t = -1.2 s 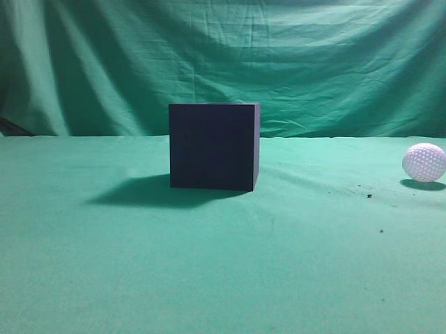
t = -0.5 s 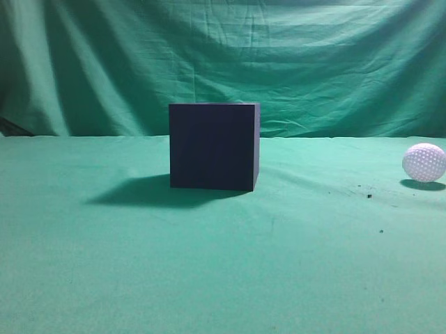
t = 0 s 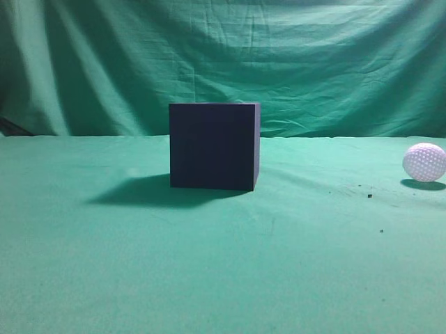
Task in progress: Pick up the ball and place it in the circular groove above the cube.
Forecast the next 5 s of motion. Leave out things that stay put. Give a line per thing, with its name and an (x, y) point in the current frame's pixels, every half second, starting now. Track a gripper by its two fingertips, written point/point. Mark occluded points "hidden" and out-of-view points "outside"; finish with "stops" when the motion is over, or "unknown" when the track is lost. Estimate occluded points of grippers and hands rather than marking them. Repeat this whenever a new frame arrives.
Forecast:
white dimpled ball: (424, 162) (424, 162) (424, 162) (424, 162) (424, 162) (426, 162) (396, 125) (275, 55) (224, 74) (220, 91) (219, 103)
robot's right gripper: outside outside outside outside (410, 139)/outside (390, 175)/(433, 168) (405, 152)/(431, 147) (249, 57)/(275, 58) (201, 86)/(226, 86) (186, 77)/(231, 78) outside

